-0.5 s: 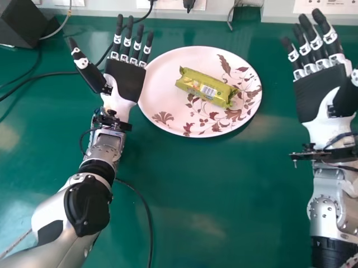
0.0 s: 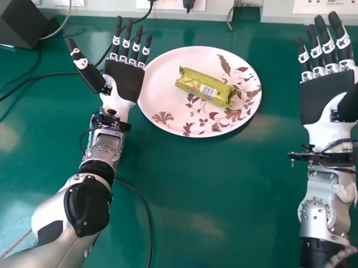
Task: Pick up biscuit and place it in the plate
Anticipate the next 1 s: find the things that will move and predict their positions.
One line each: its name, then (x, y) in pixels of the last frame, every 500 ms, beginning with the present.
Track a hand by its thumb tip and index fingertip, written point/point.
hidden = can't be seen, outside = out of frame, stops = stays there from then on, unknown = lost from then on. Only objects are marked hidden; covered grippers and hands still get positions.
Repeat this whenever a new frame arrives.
right robot hand: (357, 81)/(332, 13) (357, 98)/(351, 21) (357, 95)/(349, 18)

